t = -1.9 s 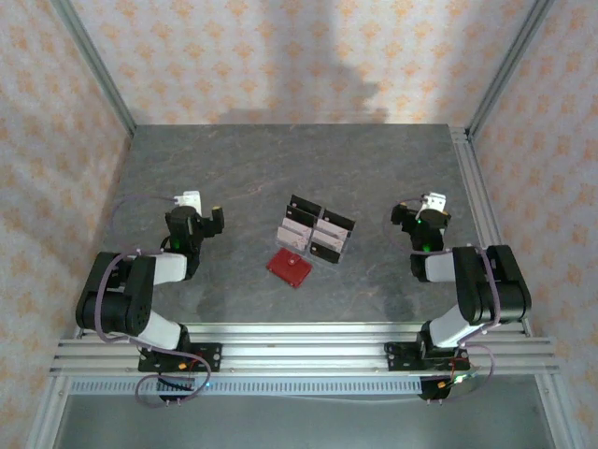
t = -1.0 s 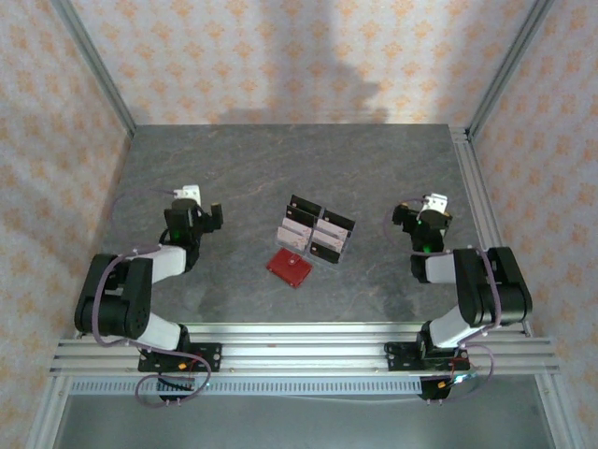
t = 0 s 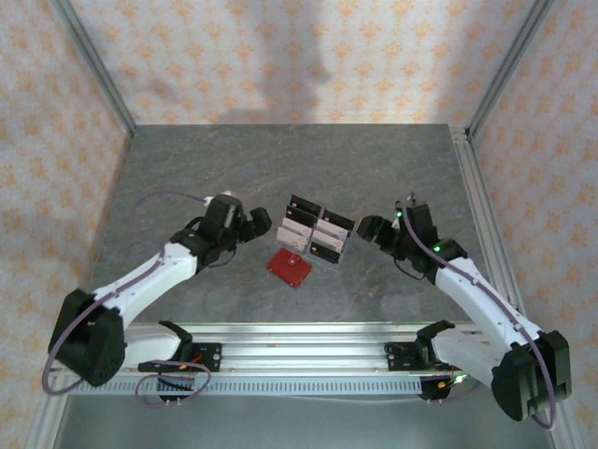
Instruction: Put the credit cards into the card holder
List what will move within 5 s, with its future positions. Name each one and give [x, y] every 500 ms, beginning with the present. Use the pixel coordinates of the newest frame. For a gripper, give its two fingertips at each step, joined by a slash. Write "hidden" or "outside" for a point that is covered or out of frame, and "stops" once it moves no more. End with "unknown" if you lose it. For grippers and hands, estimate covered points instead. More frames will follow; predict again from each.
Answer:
red card holder wallet: [289, 268] [289, 268] [289, 268] [289, 268] [289, 268] [289, 268] [289, 268] [289, 268] [292, 266] [291, 263] [288, 252]
clear stand with credit cards: [315, 232] [315, 232] [324, 229] [339, 222] [346, 223] stops
robot's left gripper: [236, 231]/[264, 218] [276, 219]/[305, 210] [300, 211]/[328, 202] [323, 201]/[352, 194] [233, 204]/[262, 188] [197, 247]/[224, 226] [200, 250]/[227, 229] [200, 250]/[227, 229] [201, 250]/[227, 229] [203, 250]/[229, 230] [218, 250]/[241, 231]
robot's right gripper: [363, 227]/[382, 238] [346, 258]/[368, 266] [342, 262]/[364, 269] [348, 256]/[370, 264] [328, 247]/[348, 248] [295, 259]/[309, 253] [290, 262]/[305, 254] [287, 262]/[301, 254] [291, 261]/[300, 256] [296, 257]/[296, 257] [292, 242]/[292, 242]

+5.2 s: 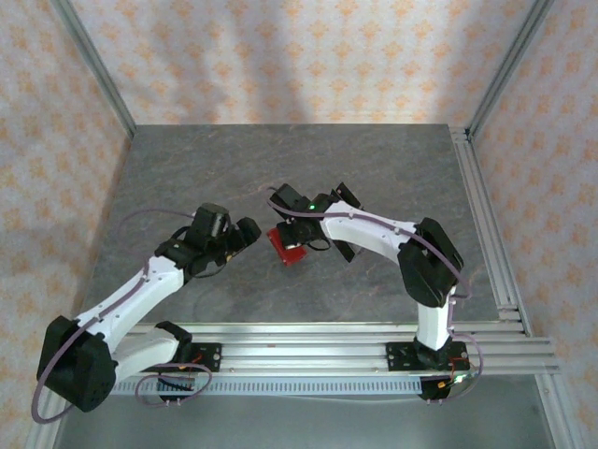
robot's left gripper: [233, 246]/[255, 230] [253, 242]/[270, 229] [268, 234]/[271, 231] [268, 227]/[268, 227] [261, 226]/[261, 226] [261, 224]/[261, 224] [263, 231]/[263, 231] [254, 237]/[270, 231] [258, 234]/[276, 227] stops
robot's right gripper: [293, 238]/[293, 238] [289, 235]/[289, 235] [290, 235]/[290, 235] [294, 231]/[294, 231] [304, 228]/[304, 228] [301, 232]/[301, 232] [295, 232]/[295, 232] stops

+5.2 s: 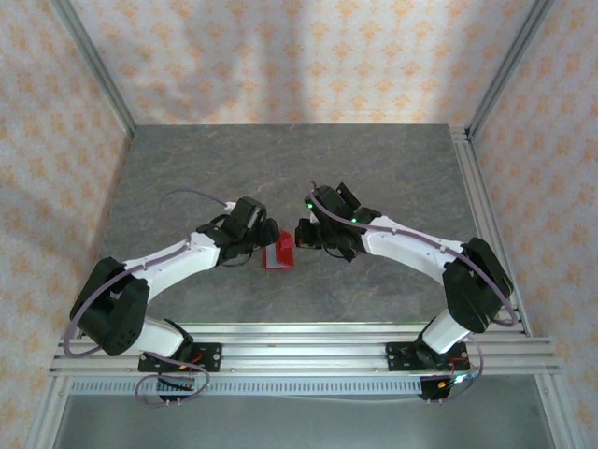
red card holder wallet: [278, 251] [284, 252] [286, 252] [279, 251] [279, 251] [287, 253] [296, 255] [297, 256] [297, 257] stops
robot's left gripper: [255, 238]/[273, 231] [246, 244]/[266, 237] [247, 247]/[267, 240] [249, 247]/[269, 241] [255, 247]/[274, 241] [277, 251]/[297, 247] [298, 271]/[318, 271] [301, 274]/[321, 275] [297, 277]/[317, 278] [291, 246]/[316, 247] [245, 221]/[270, 217]
robot's right gripper: [298, 238]/[298, 238] [322, 250]/[322, 250] [321, 258]/[330, 259] [314, 238]/[324, 240] [292, 228]/[306, 231] [312, 216]/[325, 220] [317, 224]/[328, 228] [314, 233]/[316, 234] [309, 234]/[309, 234] [320, 257]/[321, 257] [320, 258]/[321, 258]

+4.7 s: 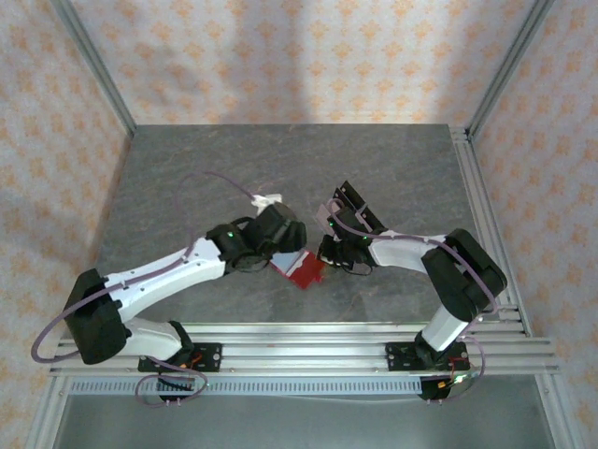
robot's left gripper: [273, 233]/[299, 231] [249, 229]/[273, 227] [265, 240]/[287, 240] [279, 244]/[283, 244] [272, 236]/[272, 236] [264, 239]/[264, 239] [267, 240]/[280, 239] [271, 243]/[276, 243] [272, 241]/[272, 241] [265, 243]/[265, 243] [261, 248]/[261, 248]
robot's right gripper: [320, 257]/[321, 258] [320, 258]/[321, 258] [320, 257]/[321, 257] [320, 257]/[320, 257] [310, 232]/[313, 233] [294, 248]/[296, 249] [297, 259]/[298, 259] [297, 258]/[298, 259] [299, 256]/[301, 257] [311, 244]/[322, 247] [295, 247]/[309, 250]

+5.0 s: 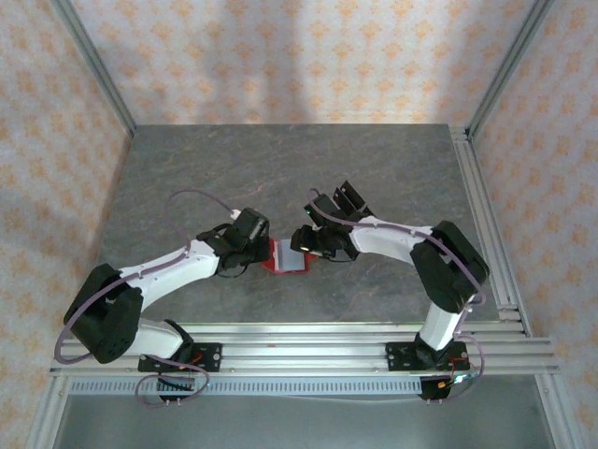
robot's left gripper: [261, 248]/[261, 248] [261, 249]/[261, 249] [261, 248]/[261, 248] [261, 248]/[261, 248] [261, 247]/[261, 247] [262, 246]/[262, 246] [262, 247]/[262, 247] [259, 253]/[259, 253] [257, 257]/[257, 257] [248, 253]/[258, 251] [238, 259]/[249, 257]
robot's right gripper: [295, 246]/[309, 250] [294, 248]/[307, 251] [297, 245]/[311, 248] [292, 245]/[305, 248] [290, 252]/[302, 254] [292, 248]/[304, 250] [287, 247]/[299, 249] [281, 250]/[295, 252] [273, 248]/[285, 253] stops

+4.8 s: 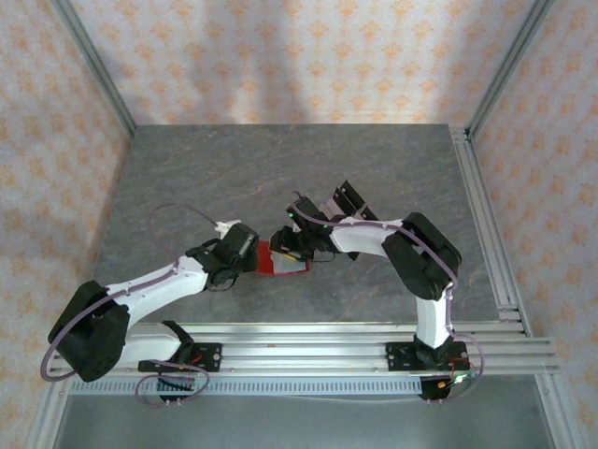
robot's left gripper: [239, 257]/[251, 255] [237, 262]/[248, 261] [237, 262]/[248, 260] [235, 262]/[247, 260] [237, 263]/[248, 261] [239, 262]/[250, 261] [241, 256]/[252, 255] [241, 254]/[252, 254] [242, 254]/[253, 253] [242, 254]/[252, 253] [234, 243]/[244, 241]
robot's right gripper: [273, 250]/[285, 254] [271, 248]/[283, 253] [263, 247]/[275, 252] [256, 242]/[269, 246] [270, 231]/[284, 235] [287, 249]/[301, 251] [287, 251]/[301, 253] [285, 252]/[299, 254] [284, 254]/[297, 255] [274, 252]/[285, 255] [269, 251]/[280, 254]

